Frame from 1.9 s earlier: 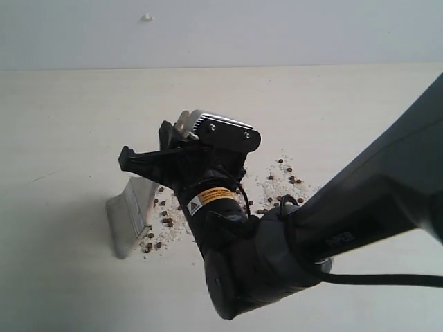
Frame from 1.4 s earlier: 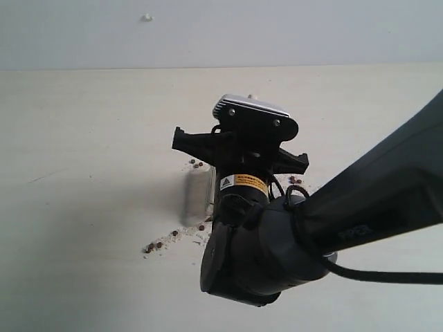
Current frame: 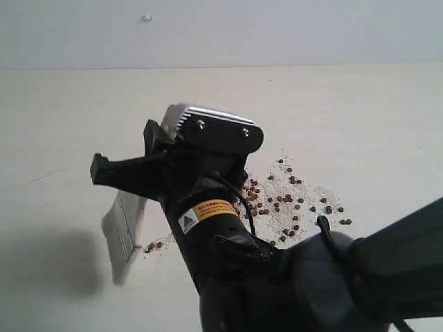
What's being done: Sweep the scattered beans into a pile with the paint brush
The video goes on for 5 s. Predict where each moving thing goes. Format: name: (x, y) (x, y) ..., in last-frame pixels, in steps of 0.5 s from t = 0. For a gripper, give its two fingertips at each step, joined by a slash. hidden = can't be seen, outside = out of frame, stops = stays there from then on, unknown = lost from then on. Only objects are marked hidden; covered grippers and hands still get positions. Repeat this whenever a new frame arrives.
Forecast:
wide paint brush: (136, 207) (180, 228) (224, 205) (211, 177) (198, 150) (184, 142) (217, 143) (253, 145) (239, 118) (204, 160) (219, 142)
brown beans with white grains: (259, 204) (264, 204) (271, 204) (271, 204) (271, 204) (271, 204) (275, 204) (282, 205) stops
robot's right gripper: (149, 125)/(157, 127) (187, 150)/(196, 150) (229, 131)/(238, 129) (235, 121)/(243, 120) (210, 79)/(219, 80) (195, 66)/(202, 68) (231, 81)/(238, 82) (251, 77)/(259, 76) (237, 48)/(245, 48) (208, 87)/(216, 88) (251, 103)/(259, 103)

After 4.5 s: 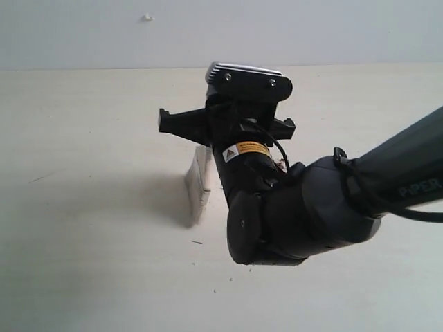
wide paint brush: (204, 160) (219, 142) (234, 124) (253, 107) (294, 100) (362, 121) (409, 171) (406, 176) (390, 183) (366, 186) (356, 185)
robot's right gripper: (208, 87)/(216, 88) (251, 103)/(259, 103) (237, 78)/(245, 78) (254, 21)/(261, 21) (290, 22)/(296, 21) (388, 26)/(396, 26) (440, 87)/outside (442, 91)/outside (392, 99)/(400, 99) (375, 112)/(381, 113) (368, 111)/(374, 113)

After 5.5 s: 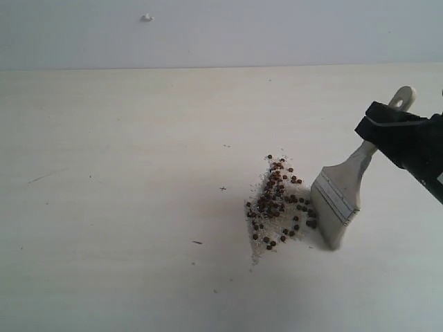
wide paint brush: (346, 184) (365, 172) (410, 147) (386, 154) (366, 184) (318, 174) (305, 167) (304, 160) (302, 152) (293, 171) (283, 197)
robot's right gripper: (370, 109)/(376, 111) (379, 89)/(386, 90) (437, 45)/outside (399, 58)/(409, 58) (372, 102)/(381, 101) (317, 97)/(325, 97) (305, 89)/(314, 88) (358, 69)/(367, 69) (318, 76)/(325, 76) (297, 77)/(304, 77) (309, 25)/(317, 24)

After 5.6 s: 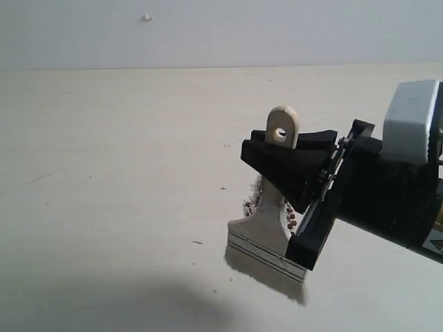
wide paint brush: (270, 228) (262, 233) (262, 219) (264, 201) (273, 181) (337, 191) (374, 129) (339, 103) (311, 98) (302, 104) (299, 115)
brown beans with white grains: (271, 205) (271, 205) (272, 202) (273, 199) stops
robot's right gripper: (243, 144)/(249, 138) (221, 173)/(226, 168) (224, 133)/(229, 128) (217, 131)/(222, 126) (217, 113)/(222, 108) (306, 84)/(313, 82) (377, 21)/(386, 19) (323, 30)/(326, 28) (289, 27)/(292, 25) (282, 40)/(284, 38) (270, 53)/(272, 53)

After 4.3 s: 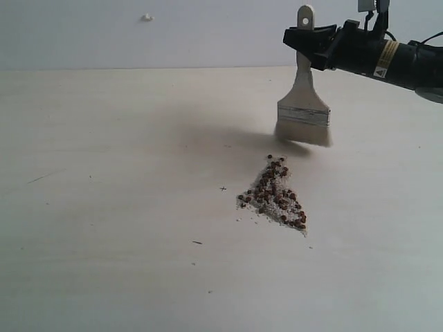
wide paint brush: (304, 98) (299, 111) (301, 116) (305, 118) (308, 120) (312, 129) (305, 128) (285, 118) (286, 129) (286, 126) (289, 117)
robot's right gripper: (284, 35)/(287, 34) (278, 49)/(280, 48) (262, 69)/(264, 69) (269, 38)/(271, 37) (282, 47)/(284, 46) (279, 71)/(280, 71) (280, 58)/(281, 59) (262, 53)/(264, 53) (258, 68)/(260, 68) (259, 62)/(261, 63) (258, 60)/(260, 59)

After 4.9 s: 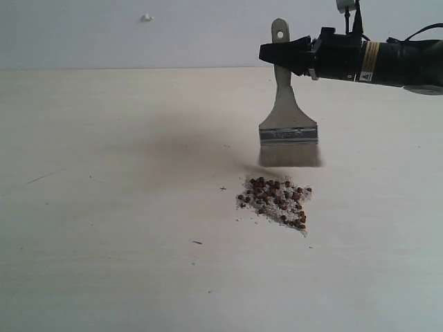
wide paint brush: (287, 118) (293, 116) (299, 115) (312, 126) (308, 105) (310, 115) (345, 143) (380, 171) (386, 166) (353, 166) (331, 167)
robot's right gripper: (260, 51)/(262, 51) (256, 60)/(259, 59) (263, 46)/(265, 46) (269, 76)/(271, 76) (260, 41)/(263, 41) (304, 8)/(308, 9) (425, 70)/(432, 72) (409, 96)/(416, 97) (408, 62)/(416, 62) (358, 86)/(366, 86) (333, 85)/(340, 86)

